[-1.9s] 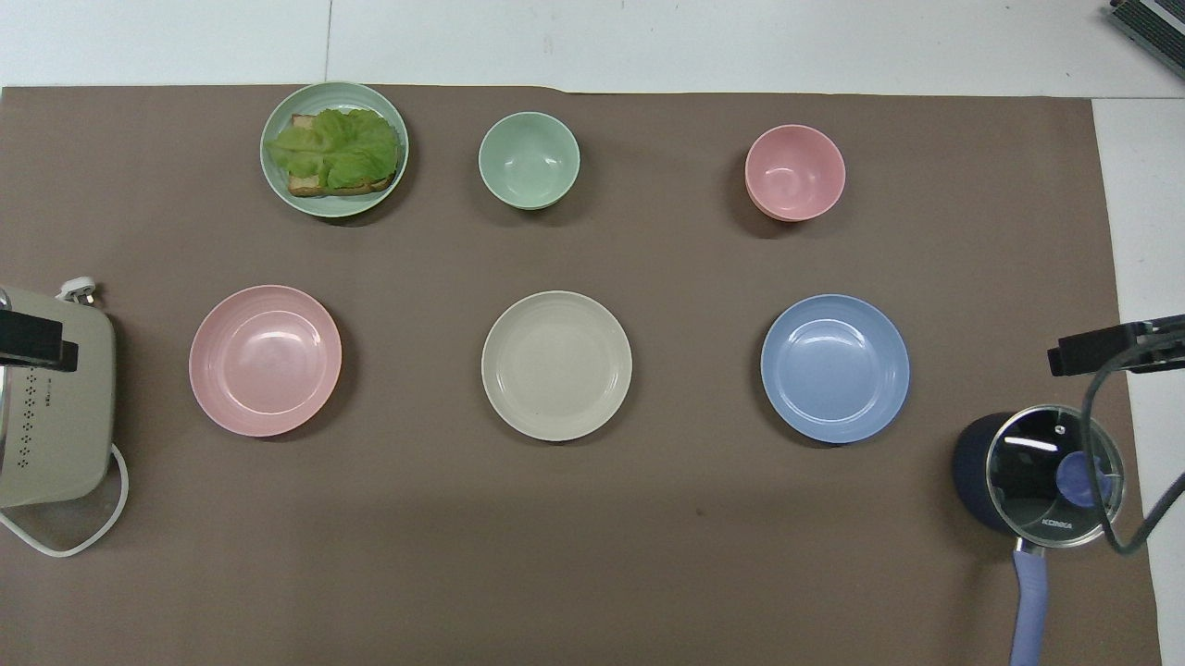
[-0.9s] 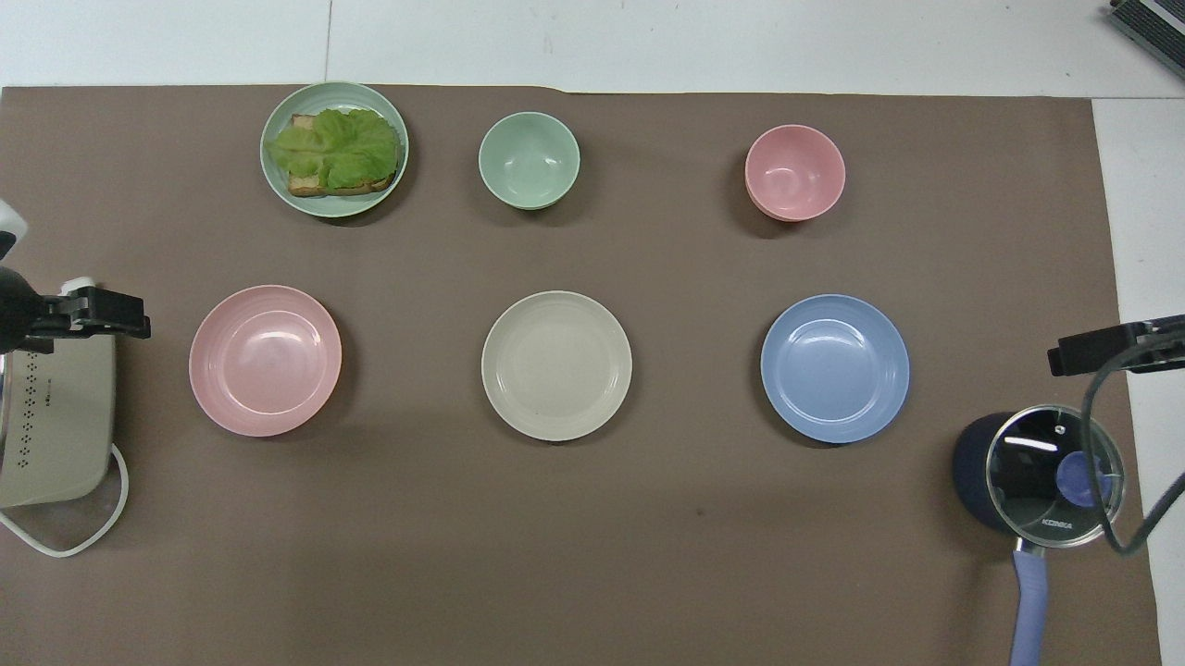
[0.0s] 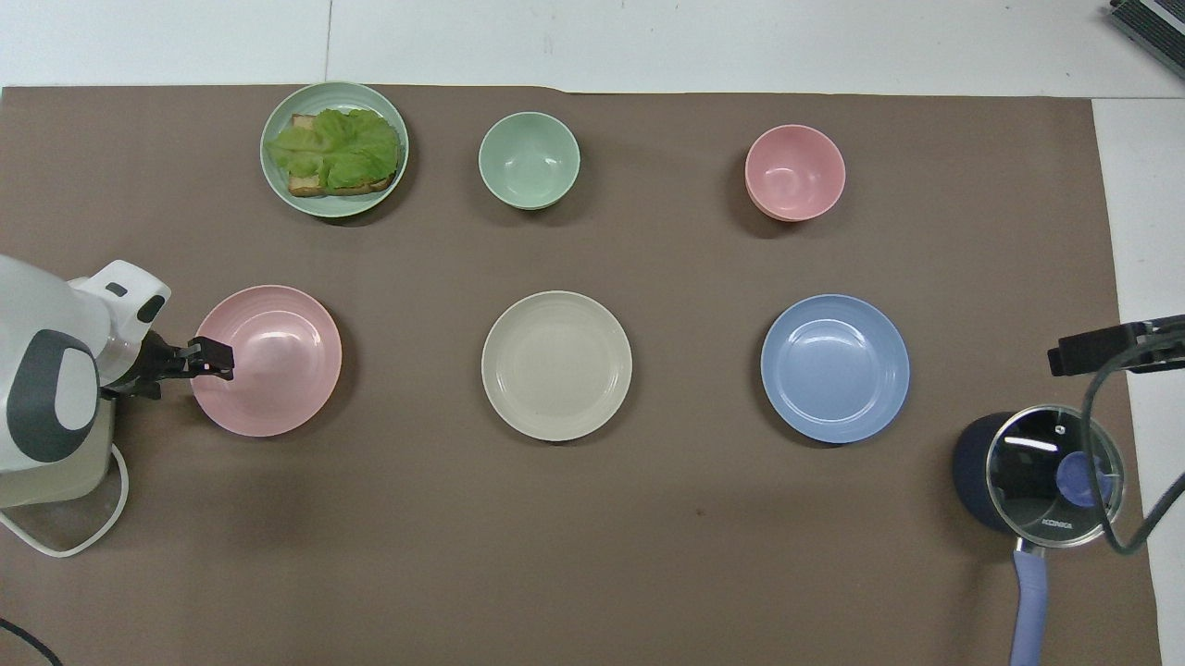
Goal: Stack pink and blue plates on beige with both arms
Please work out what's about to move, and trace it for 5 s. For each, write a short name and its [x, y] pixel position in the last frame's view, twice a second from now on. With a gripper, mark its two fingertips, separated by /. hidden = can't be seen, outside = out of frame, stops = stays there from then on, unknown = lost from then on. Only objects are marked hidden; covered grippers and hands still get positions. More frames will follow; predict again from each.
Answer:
pink plate: [265, 361] [265, 361] [277, 358] [370, 337] [489, 337] [553, 354] [555, 366] stops
robot's left gripper: [224, 371]/[157, 390] [223, 387]/[183, 400] [199, 390]/[196, 391] [263, 358]/[260, 360] [420, 356]/[417, 358] [493, 385]/[490, 386] [499, 386]/[477, 397] [460, 347]/[396, 369] [263, 307]/[185, 317] [154, 290]/[57, 293] [123, 286]/[20, 289]
robot's right gripper: [1166, 351]/[1060, 361] [1166, 351]/[1060, 361] [1166, 351]/[1060, 361] [1166, 351]/[1060, 361] [1166, 351]/[1060, 361] [1166, 351]/[1060, 361] [1166, 351]/[1060, 361] [1166, 351]/[1060, 361] [1166, 351]/[1060, 361] [1166, 351]/[1060, 361] [1158, 323]/[1050, 331]

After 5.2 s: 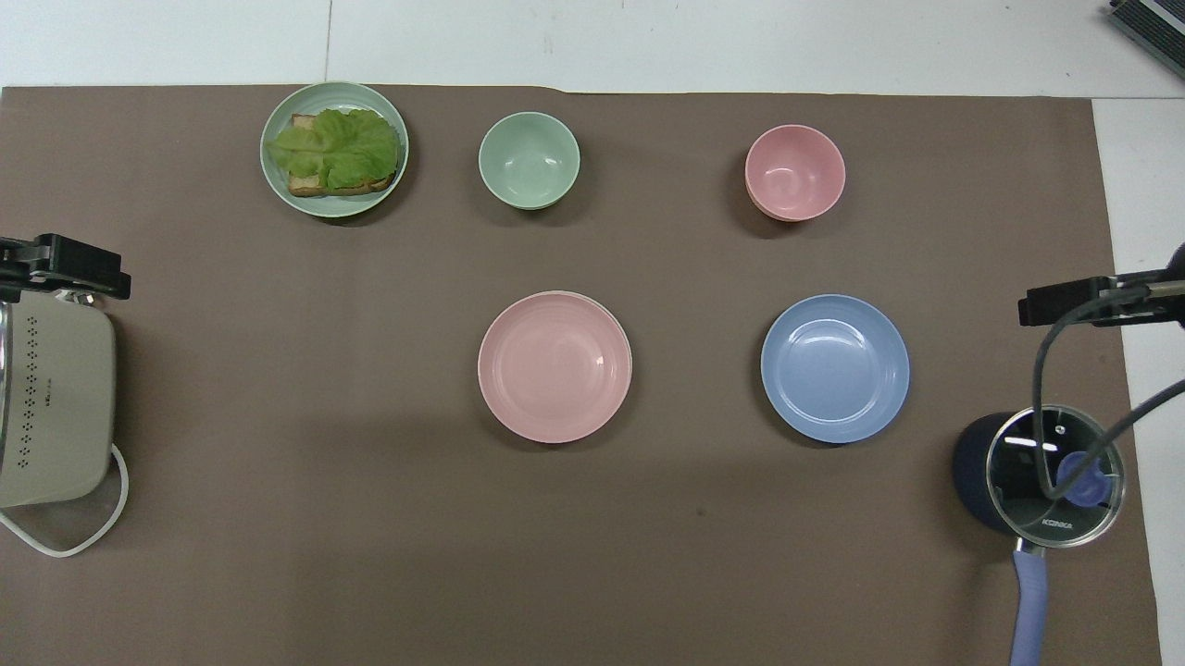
blue plate: [835, 368] [835, 368] [835, 368] [835, 368] [835, 368] [836, 365] [827, 353] [771, 350] [638, 360] [566, 362] [547, 364]
robot's right gripper: [1136, 307]/[1029, 313] [1029, 296]/[943, 302] [960, 323]/[889, 331] [960, 353]/[898, 362] [923, 363]/[879, 366] [902, 362]/[895, 362] [923, 344]/[919, 344] [868, 342]/[864, 343] [719, 363]/[715, 363] [640, 374]/[637, 373] [620, 377]/[617, 376]

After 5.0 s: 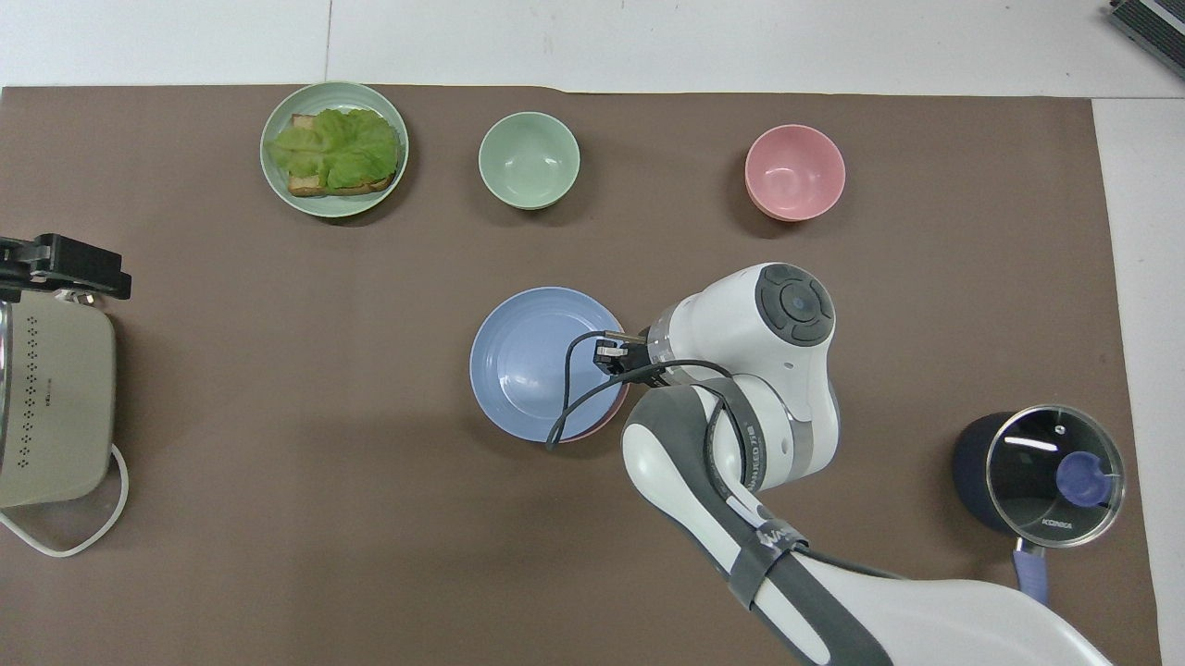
robot's right gripper: [620, 377]/[617, 376] [643, 377]/[607, 368] [718, 324]/[651, 319] [831, 295]/[751, 294] [962, 277]/[869, 269] [1051, 279]/[947, 264] [1136, 301]/[1030, 289] [1145, 301]/[1040, 300] [1171, 339]/[1062, 346] [1174, 346]/[1064, 354] [1169, 347]/[1061, 358]

